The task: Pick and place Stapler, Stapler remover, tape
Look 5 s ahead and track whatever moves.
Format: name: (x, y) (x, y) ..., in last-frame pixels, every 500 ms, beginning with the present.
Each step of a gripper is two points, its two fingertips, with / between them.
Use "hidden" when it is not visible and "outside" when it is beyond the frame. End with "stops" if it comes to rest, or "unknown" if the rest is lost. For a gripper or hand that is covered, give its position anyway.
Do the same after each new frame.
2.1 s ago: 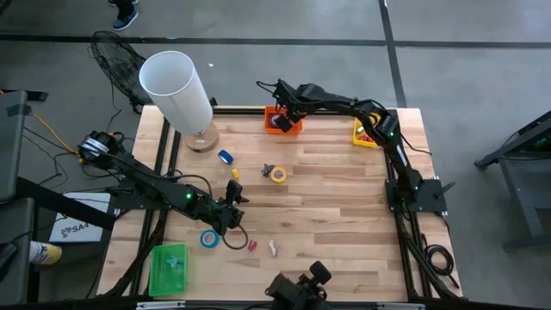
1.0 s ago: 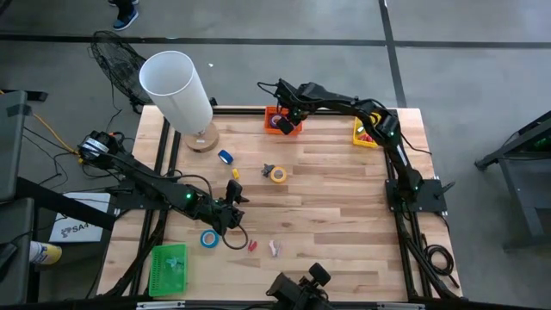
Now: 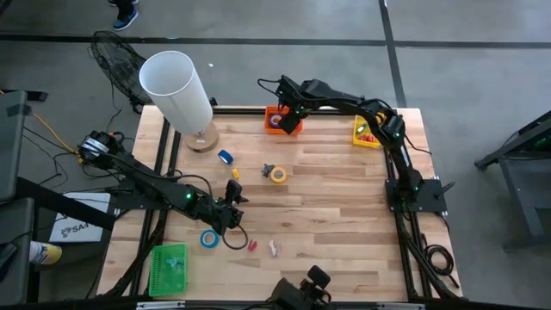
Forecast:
robot's right gripper: (293, 120)/(297, 115) (285, 143)/(287, 137) (279, 163)/(280, 156) (279, 179)/(278, 168) (280, 183)/(279, 172) (282, 188)/(281, 178) (287, 184)/(287, 182) (289, 165)/(289, 163) (280, 132)/(281, 130) (284, 117)/(285, 117) (282, 119)/(283, 118)

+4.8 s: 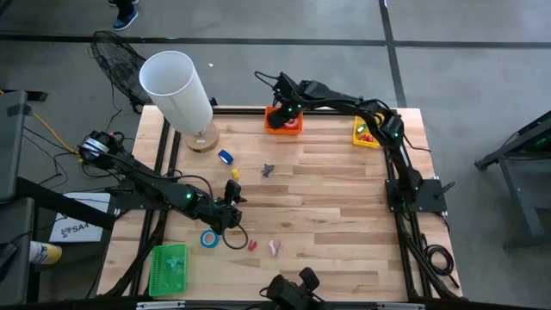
robot's right gripper: (281, 118)/(282, 117) (284, 121)/(285, 121) (286, 122)/(288, 121) (285, 122)/(287, 121) (285, 122)/(289, 120) (289, 124)/(293, 121) (288, 125)/(292, 122) (288, 124)/(295, 119) (280, 124)/(287, 118) (279, 133)/(284, 125) (279, 149)/(281, 139)

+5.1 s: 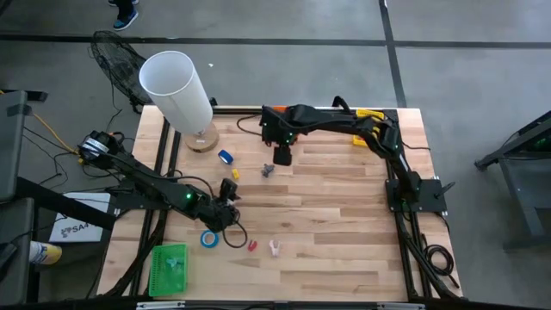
dark grey airplane-shaped toy: (268, 170) (268, 170) (268, 170) (268, 170) (267, 170) (268, 175) (261, 197) (255, 215) (254, 214) (251, 215) (249, 217)
robot's left gripper: (240, 198)/(235, 208) (225, 191)/(222, 202) (207, 192)/(206, 204) (206, 198)/(206, 210) (206, 198)/(206, 210) (207, 196)/(207, 208) (216, 207)/(215, 216) (244, 212)/(240, 219) (247, 214)/(244, 220) stops
robot's right gripper: (279, 152)/(280, 142) (283, 168)/(283, 158) (280, 175)/(280, 165) (272, 177)/(272, 167) (273, 176)/(273, 173) (271, 178)/(271, 177) (262, 203)/(262, 201) (260, 220)/(259, 219) (258, 219)/(258, 217) (253, 222)/(253, 220) (252, 221)/(251, 220)

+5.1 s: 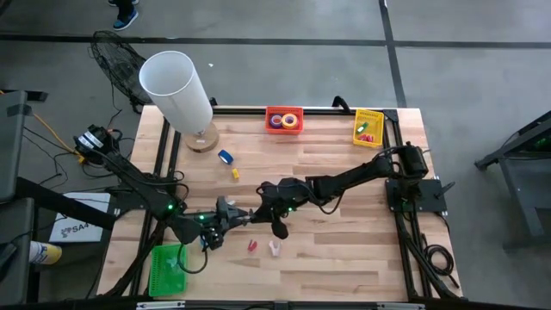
robot's left gripper: (247, 213)/(245, 220) (250, 213)/(247, 221) (250, 216)/(246, 223) (249, 219)/(247, 223) (249, 218)/(247, 221) (242, 211)/(240, 214) (211, 225)/(208, 229) (181, 250)/(177, 254) (170, 268)/(166, 273) (170, 269)/(167, 275) (174, 265)/(166, 277)
robot's right gripper: (252, 222)/(252, 220) (250, 225)/(250, 223) (248, 228)/(247, 226) (248, 228)/(248, 226) (250, 229)/(249, 224) (258, 225)/(257, 217) (261, 221)/(261, 213) stops

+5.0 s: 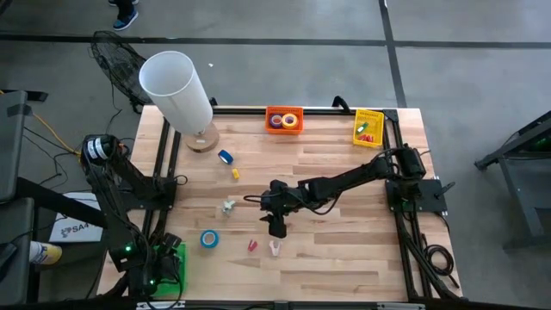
robot's left gripper: (174, 265)/(166, 277) (172, 267)/(164, 280) (175, 268)/(164, 278) (174, 267)/(164, 278) (174, 258)/(159, 278) (177, 245)/(164, 265) (194, 230)/(181, 248) (211, 214)/(202, 231) (223, 193)/(215, 211) (225, 187)/(218, 204) (232, 180)/(227, 199)
robot's right gripper: (260, 220)/(261, 211) (261, 220)/(261, 212) (262, 220)/(262, 212) (262, 219)/(263, 211) (263, 220)/(264, 211) (275, 225)/(274, 217) (286, 224)/(287, 216) (290, 219)/(291, 211) (298, 207)/(298, 199) (299, 198)/(301, 190) (305, 192)/(307, 184)

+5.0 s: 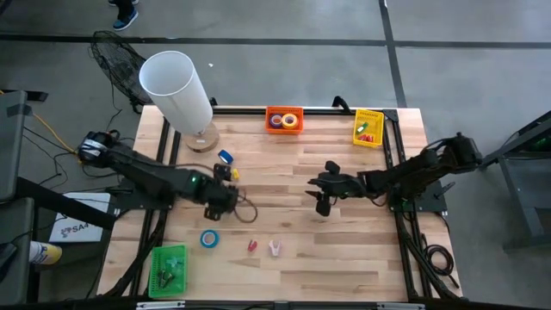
robot's left gripper: (232, 180)/(227, 199) (236, 185)/(237, 202) (229, 190)/(232, 207) (226, 197)/(230, 212) (227, 200)/(229, 211) (227, 202)/(228, 207) (228, 202)/(228, 205) (224, 200)/(224, 202) (211, 209)/(210, 212) (182, 244)/(181, 247) (180, 268)/(180, 271)
robot's right gripper: (305, 192)/(307, 184) (305, 195)/(306, 186) (304, 194)/(304, 186) (298, 186)/(299, 177) stops

